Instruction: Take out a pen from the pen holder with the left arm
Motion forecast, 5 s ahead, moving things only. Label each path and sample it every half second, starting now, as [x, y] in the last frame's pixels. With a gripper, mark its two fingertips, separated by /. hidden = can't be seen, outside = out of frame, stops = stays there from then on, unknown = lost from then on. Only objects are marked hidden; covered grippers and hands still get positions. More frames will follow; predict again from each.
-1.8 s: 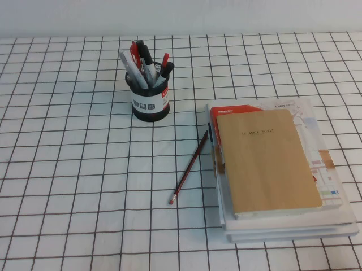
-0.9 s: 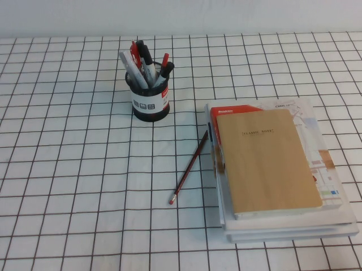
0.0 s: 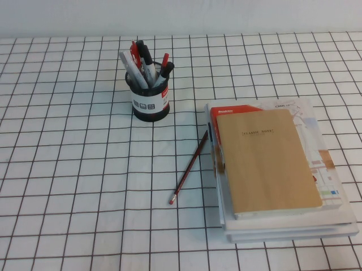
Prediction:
black robot gripper: outside outside outside outside outside outside [74, 107]/[90, 126] [114, 72]/[125, 100] [125, 63]/[135, 90] [128, 60]/[139, 84] [131, 57]/[142, 79]

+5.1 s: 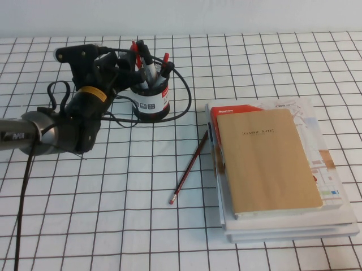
silver pen: [137, 81] [138, 81] [138, 81] [139, 81] [139, 79] [138, 79] [136, 73] [124, 64] [80, 68] [73, 123] [112, 140]
black robot gripper: [131, 56]/[143, 77] [131, 55]/[144, 76] [131, 53]/[144, 75] [131, 53]/[144, 73] [132, 51]/[145, 70] [130, 53]/[145, 70] [127, 45]/[143, 62] [117, 27]/[135, 44] [80, 21]/[106, 37] [82, 79]/[111, 77] [131, 104]/[156, 92]

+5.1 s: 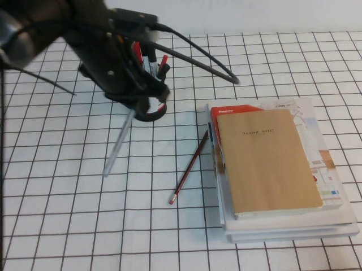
silver pen: [121, 141] [144, 161] [153, 166] [159, 168] [163, 169] stops
black robot gripper: [142, 107]/[166, 93] [165, 137]/[189, 123] [172, 143]/[195, 129] [174, 142]/[196, 130] [175, 131]/[197, 120] [144, 86]/[161, 91] [85, 128]/[82, 180] outside outside outside outside

